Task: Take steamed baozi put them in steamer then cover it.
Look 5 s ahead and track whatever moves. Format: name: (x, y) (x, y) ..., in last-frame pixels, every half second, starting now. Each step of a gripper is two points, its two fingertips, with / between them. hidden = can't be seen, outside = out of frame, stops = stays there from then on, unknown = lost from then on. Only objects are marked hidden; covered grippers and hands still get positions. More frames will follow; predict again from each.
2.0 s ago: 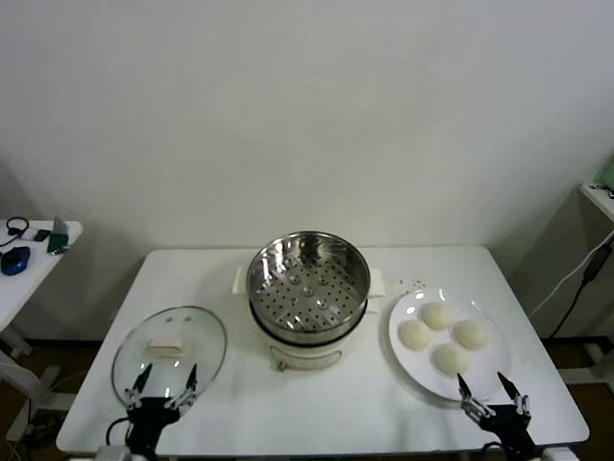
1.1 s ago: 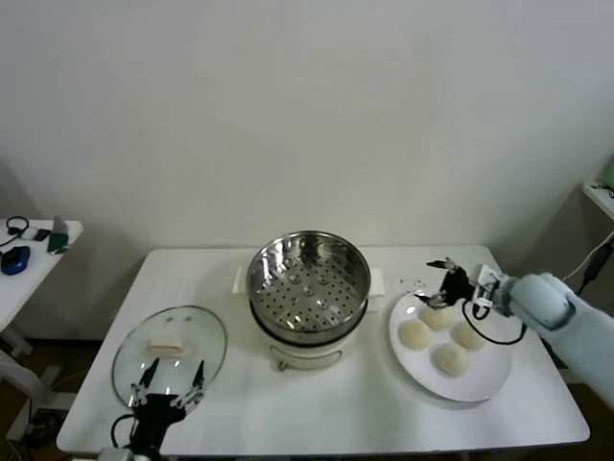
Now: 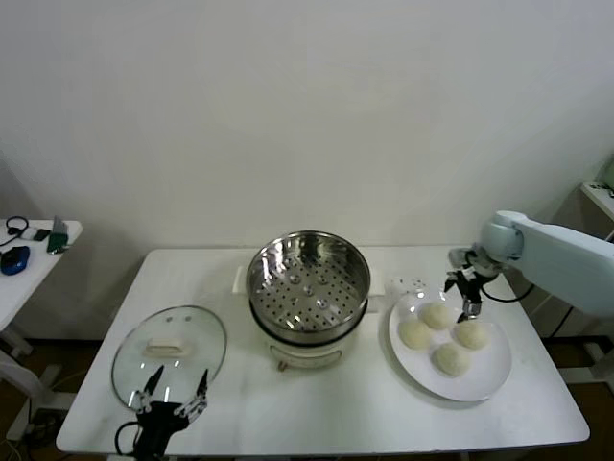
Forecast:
white baozi: (436, 316) (435, 315) (436, 311) (421, 261) (342, 238) (311, 262) stops
robot's right gripper: (447, 295)/(459, 326) (438, 302)/(447, 329) (439, 297)/(447, 321) (407, 232)/(422, 256) (324, 236)/(350, 252) (303, 256)/(330, 264) (302, 261)/(327, 267) (303, 251)/(335, 261) (383, 235)/(409, 263) (438, 302)/(451, 339) (428, 319)/(438, 354)

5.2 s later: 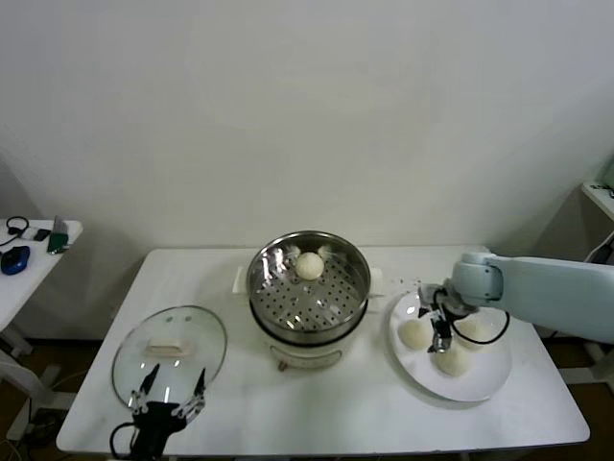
white baozi: (414, 334) (414, 333) (416, 316) (391, 272) (328, 254) (292, 277) (283, 285) stops
robot's right gripper: (423, 317)/(431, 351) (417, 318)/(423, 347) (421, 309)/(426, 336) (393, 239)/(400, 267) (318, 247)/(324, 275) (288, 267)/(294, 293) (283, 267)/(291, 299) (349, 253)/(361, 286) (450, 300)/(465, 337) (457, 332)/(472, 369) (452, 340)/(465, 376)

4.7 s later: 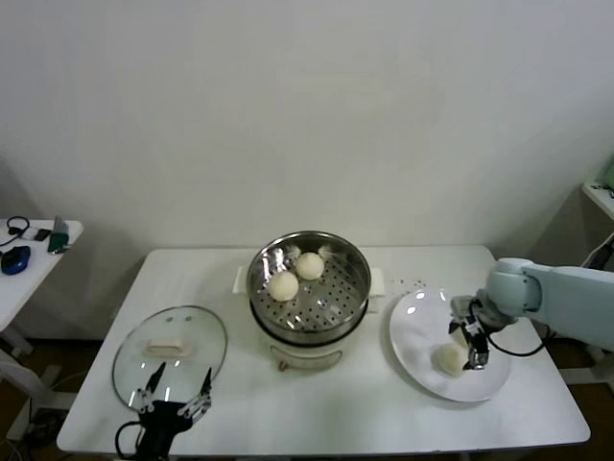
white baozi: (452, 358) (454, 358) (451, 353) (435, 287) (365, 251) (316, 279) hidden hidden hidden (308, 312) (308, 312)
robot's right gripper: (455, 335)/(468, 371) (453, 343)/(464, 376) (451, 338)/(462, 368) (424, 267)/(444, 294) (346, 239)/(377, 259) (298, 283)/(330, 293) (298, 307)/(330, 314) (298, 300)/(336, 310) (381, 243)/(413, 268) (467, 278)/(486, 311) (477, 309)/(492, 342)

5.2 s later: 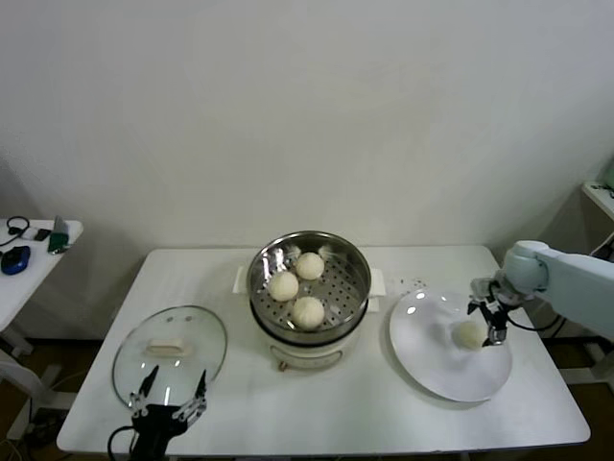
white baozi: (471, 334) (470, 333) (458, 290) (384, 251) (344, 278) (340, 284) stops
robot's left gripper: (161, 362)/(207, 366) (163, 361)/(209, 366) (165, 358)/(211, 363) (167, 354)/(212, 360) (162, 354)/(207, 359) (160, 354)/(206, 359) (159, 353)/(205, 357) (160, 347)/(206, 352) (165, 336)/(210, 342) (151, 330)/(197, 338) (124, 323)/(163, 339)
robot's right gripper: (474, 316)/(489, 348) (473, 322)/(484, 348) (454, 277)/(465, 302) (377, 238)/(388, 267) (347, 267)/(359, 293) (341, 274)/(352, 299) (336, 260)/(348, 293) (347, 206)/(339, 240) (393, 199)/(368, 225) (454, 271)/(422, 282) (469, 359)/(434, 363)

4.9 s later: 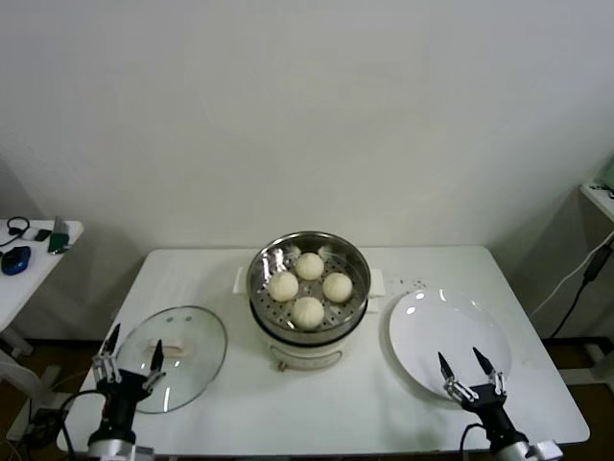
glass lid with white handle: (169, 359) (169, 359) (169, 359) (169, 359) (168, 358) (162, 344) (179, 298) (242, 276) (306, 273) (319, 279) (312, 281)
robot's left gripper: (121, 321)/(164, 335) (146, 334)/(167, 353) (158, 326)/(170, 346) (158, 320)/(166, 338) (162, 330)/(164, 336) (153, 319)/(155, 320) (150, 262)/(152, 265) (231, 239)/(232, 241) (301, 240)/(302, 243) (311, 245)/(311, 247) (303, 247)/(303, 249)
robot's right gripper: (470, 350)/(435, 355) (462, 378)/(426, 380) (459, 386)/(423, 388) (457, 389)/(419, 391) (452, 390)/(414, 392) (453, 385)/(415, 387) (458, 378)/(419, 381) (461, 374)/(422, 376) stops

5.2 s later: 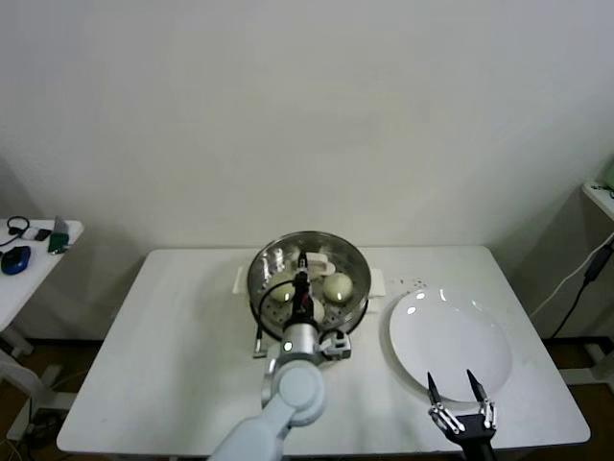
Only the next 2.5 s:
robot's left gripper: (303, 248)/(304, 251) (303, 251)/(304, 253) (300, 242)/(305, 259) (270, 254)/(294, 282) (204, 272)/(248, 284) (162, 325)/(207, 324)
robot's right gripper: (463, 372)/(423, 375) (463, 370)/(423, 373) (467, 366)/(428, 367) (475, 358)/(435, 357) (483, 356)/(442, 355) (485, 360)/(444, 361)

